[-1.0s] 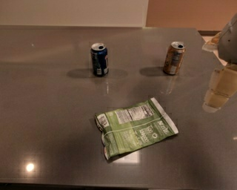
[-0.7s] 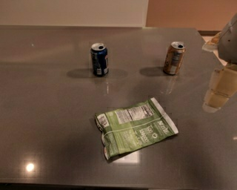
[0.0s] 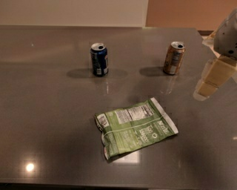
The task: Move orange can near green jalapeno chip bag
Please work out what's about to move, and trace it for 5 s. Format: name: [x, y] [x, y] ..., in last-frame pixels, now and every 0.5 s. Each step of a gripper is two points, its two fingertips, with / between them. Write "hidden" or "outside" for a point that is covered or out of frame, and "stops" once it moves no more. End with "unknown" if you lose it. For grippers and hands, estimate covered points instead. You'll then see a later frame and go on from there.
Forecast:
orange can: [174, 58] [174, 58] [174, 58] [174, 58] [174, 58] [174, 58] [174, 58] [174, 58] [175, 57] [175, 57] [168, 58]
robot gripper: [198, 98]/[204, 42] [187, 88]/[199, 41] [178, 75]/[193, 40] [171, 63]/[187, 40] [167, 57]/[183, 39] [168, 56]/[181, 41] [168, 58]/[180, 43] [169, 58]/[178, 47] [171, 57]/[175, 50] [171, 56]/[175, 50] [166, 58]/[169, 51]

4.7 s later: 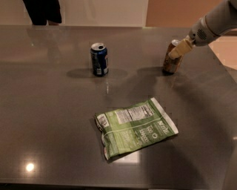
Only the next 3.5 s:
orange can: [174, 56] [165, 58] [155, 64] [146, 74] [142, 78] [139, 79] stops
robot gripper: [170, 56]/[174, 50] [163, 59]/[167, 52] [153, 65]/[156, 57] [145, 76]/[148, 67] [140, 80]/[144, 71] [138, 81]/[141, 72] [138, 86]/[143, 63] [140, 91]/[146, 56]

